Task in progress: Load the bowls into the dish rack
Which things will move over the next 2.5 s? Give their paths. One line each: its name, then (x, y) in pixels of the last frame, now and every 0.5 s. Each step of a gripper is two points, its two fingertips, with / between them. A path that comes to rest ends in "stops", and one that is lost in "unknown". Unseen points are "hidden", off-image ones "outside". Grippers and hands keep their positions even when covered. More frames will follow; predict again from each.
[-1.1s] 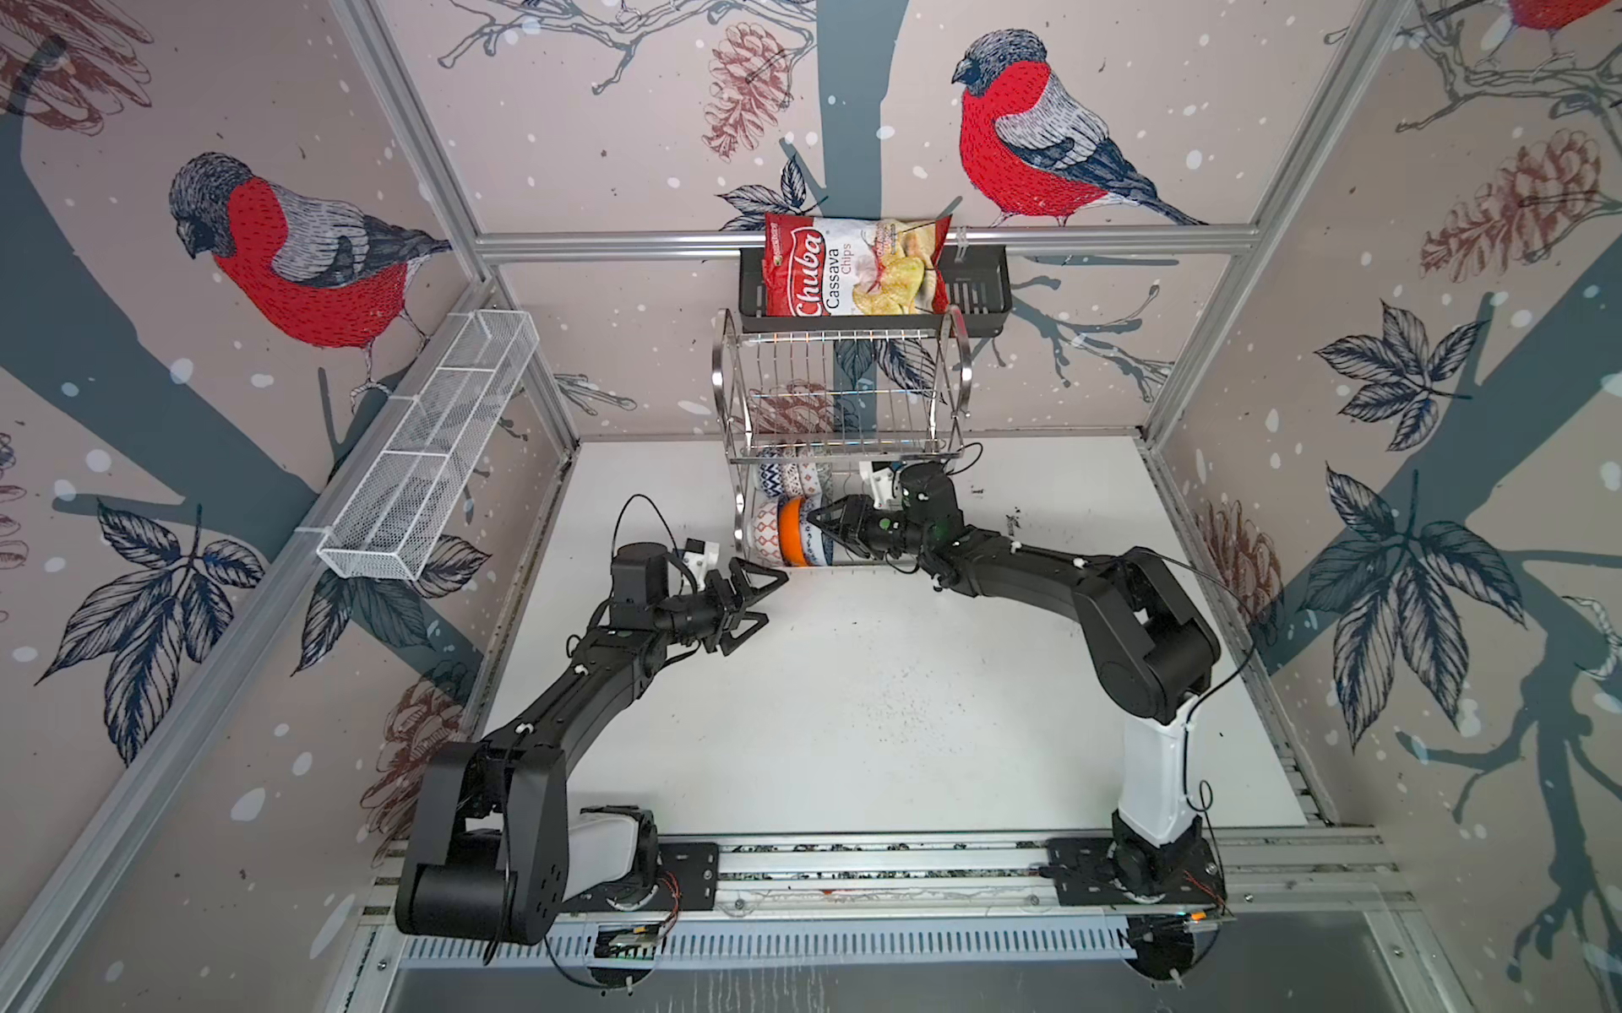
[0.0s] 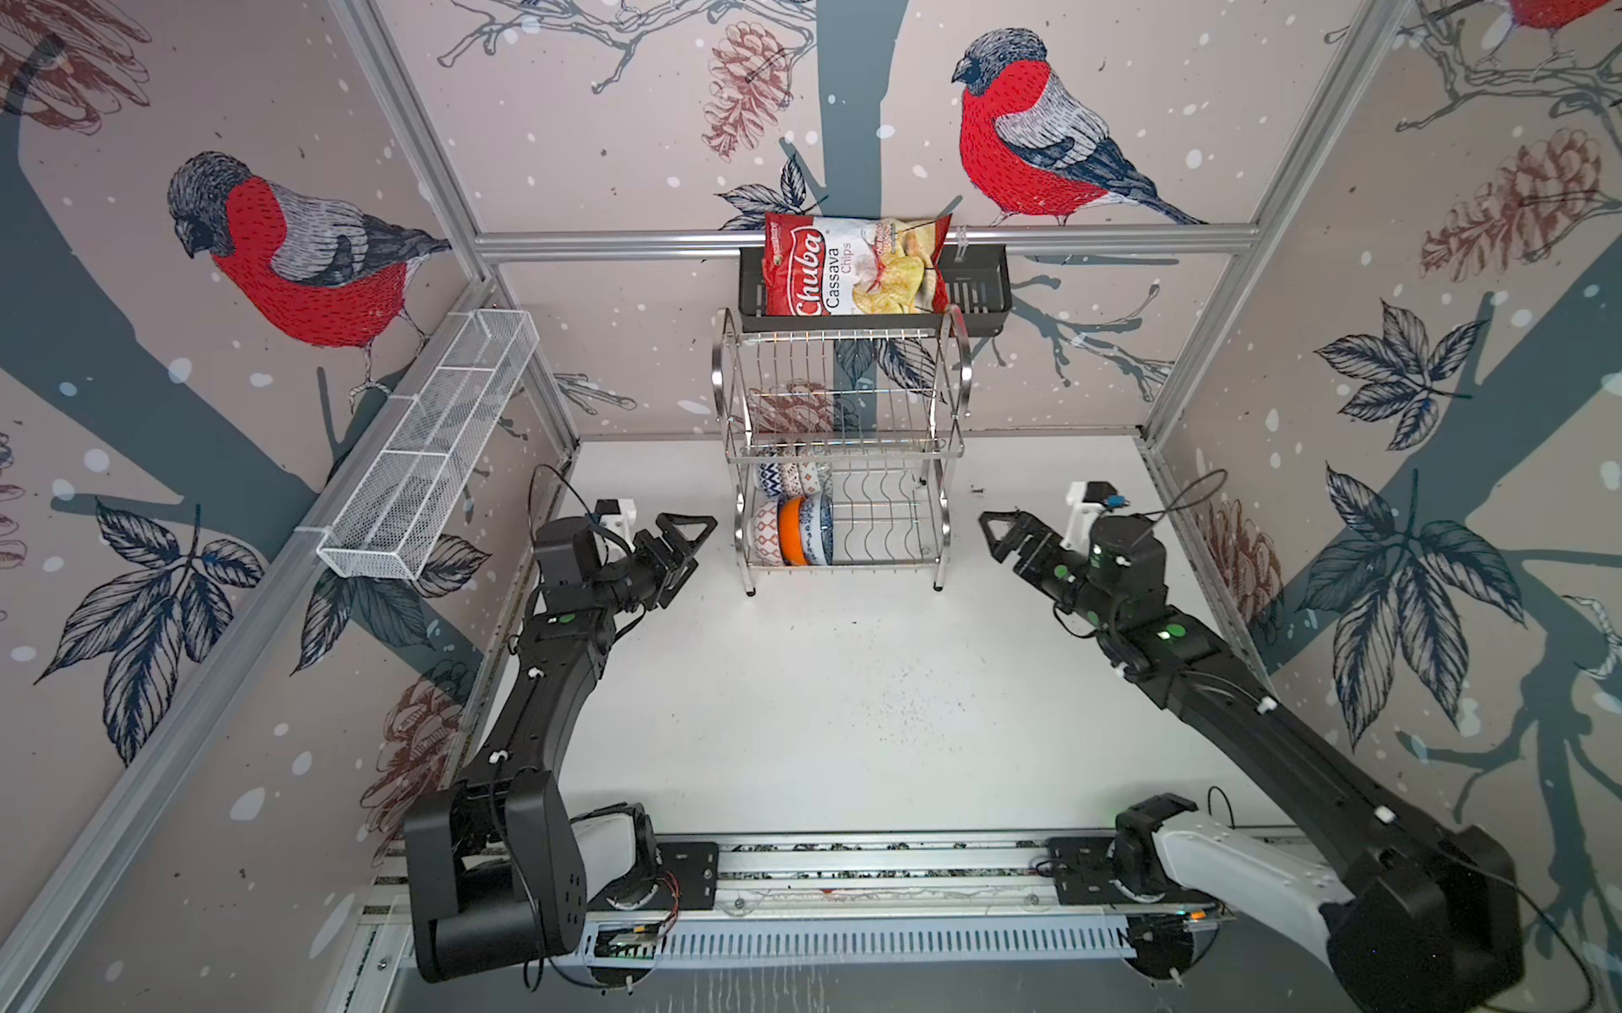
robot's left gripper: (695, 561)/(714, 522) (611, 610)/(653, 572) (572, 628)/(627, 594) (580, 590)/(638, 566) (630, 584)/(691, 578) (616, 576)/(678, 566)
robot's right gripper: (985, 518)/(1023, 546) (1164, 596)/(1211, 651) (1179, 608)/(1225, 665) (1143, 568)/(1199, 611) (1085, 562)/(1147, 581) (1079, 560)/(1141, 575)

